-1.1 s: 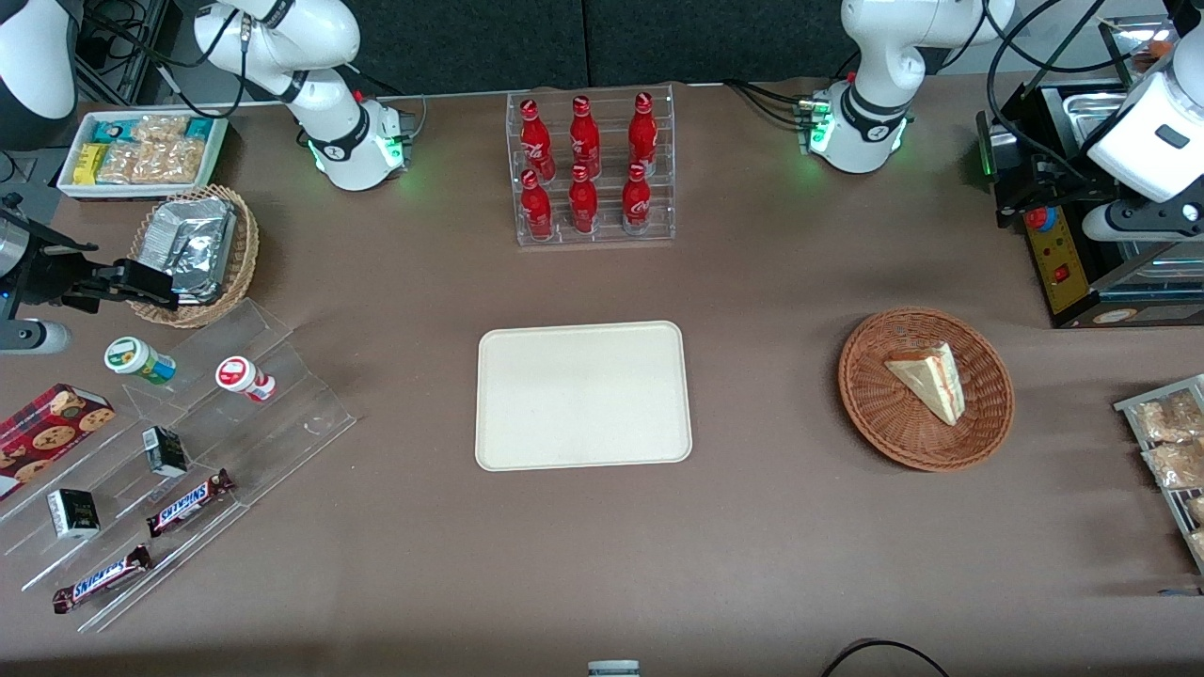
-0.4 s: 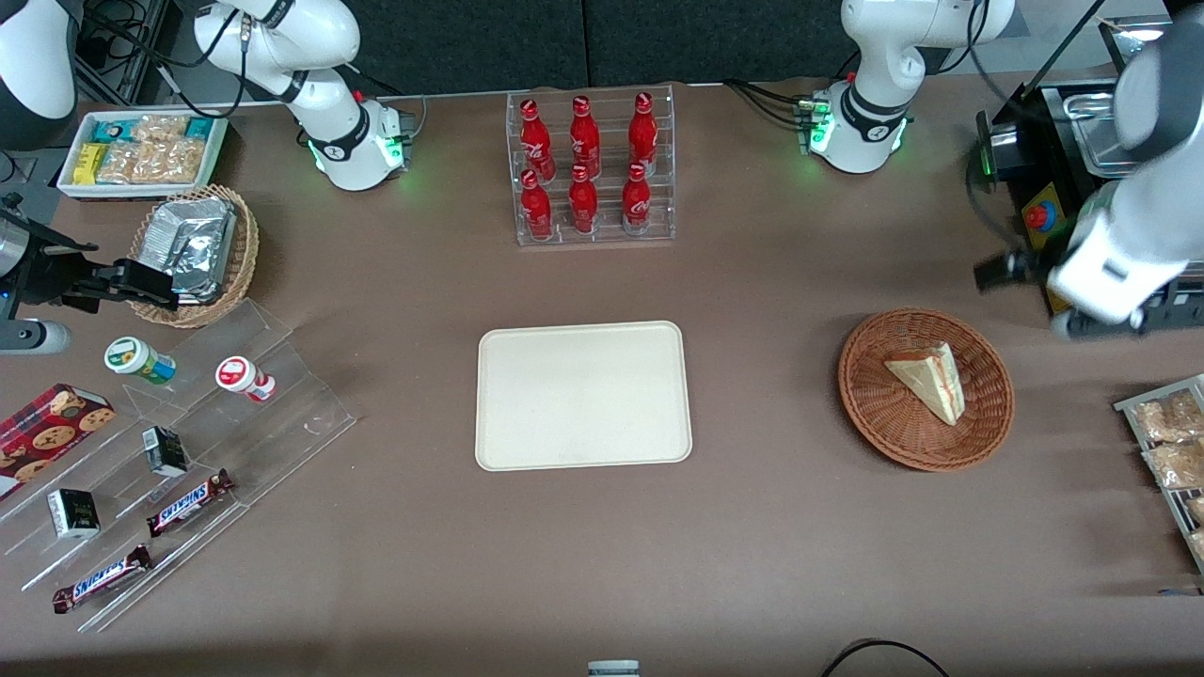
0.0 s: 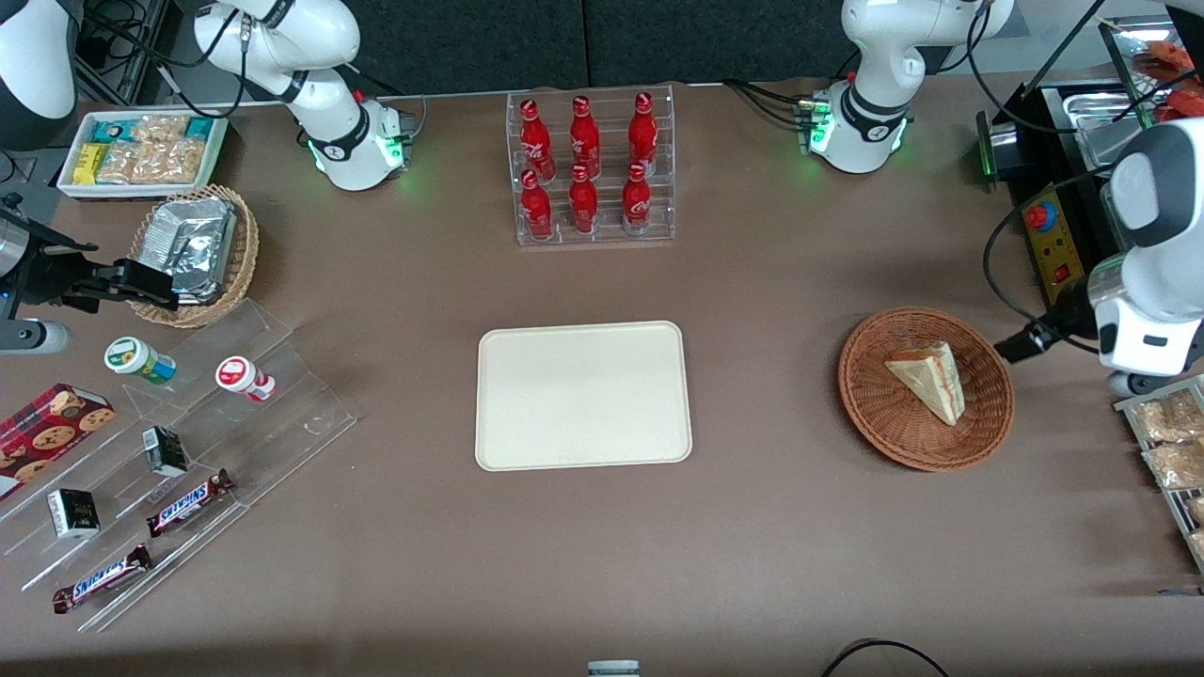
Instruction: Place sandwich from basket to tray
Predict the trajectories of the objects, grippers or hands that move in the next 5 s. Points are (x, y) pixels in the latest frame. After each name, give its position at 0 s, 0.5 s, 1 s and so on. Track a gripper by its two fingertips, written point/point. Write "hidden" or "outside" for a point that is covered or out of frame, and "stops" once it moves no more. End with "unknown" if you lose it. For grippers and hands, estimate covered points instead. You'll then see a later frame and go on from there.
triangular sandwich: (931, 380) (931, 380) (931, 380) (931, 385) (933, 376) (839, 356) (674, 369) (610, 384) stops
gripper: (1000, 349)/(1049, 315) (955, 380)/(987, 339) (927, 393)/(958, 356) (916, 395)/(944, 362) (927, 374)/(942, 361) (838, 344)/(850, 340) (681, 335)/(693, 334) (601, 368)/(611, 367) (606, 371)/(616, 370) (595, 374)/(616, 372) (605, 363)/(658, 354)

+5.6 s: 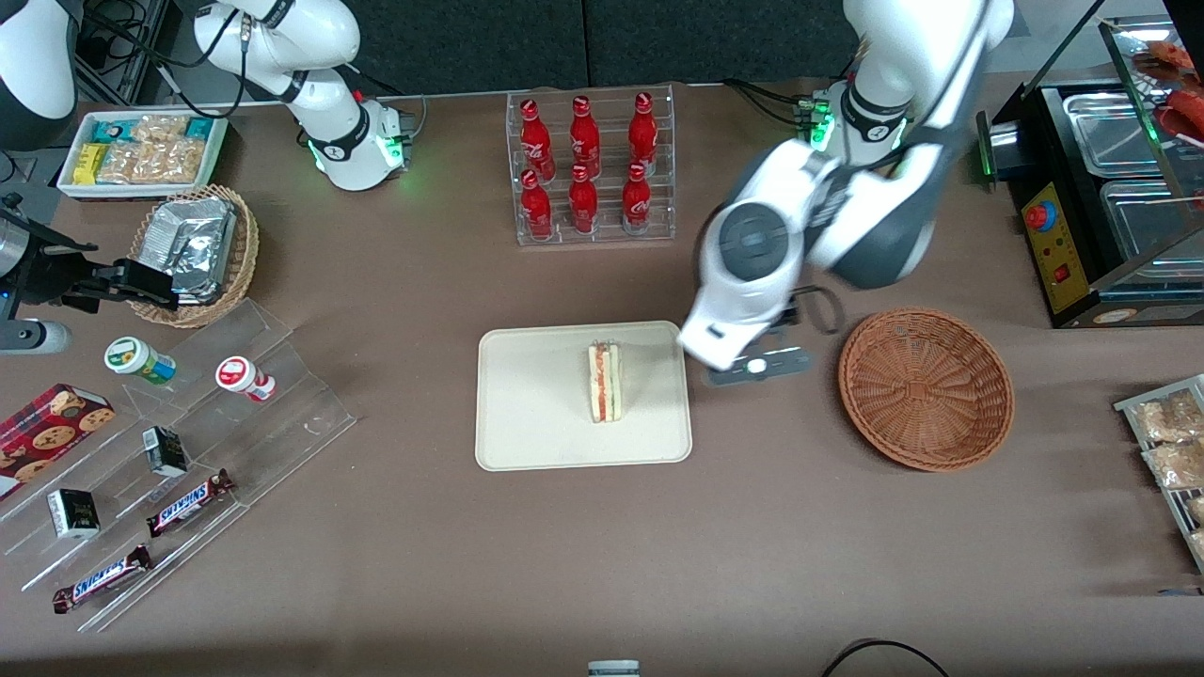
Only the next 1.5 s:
gripper: (713, 339)/(773, 328) (864, 304)/(931, 303) (949, 266)/(1021, 267) (982, 215)/(1061, 213)

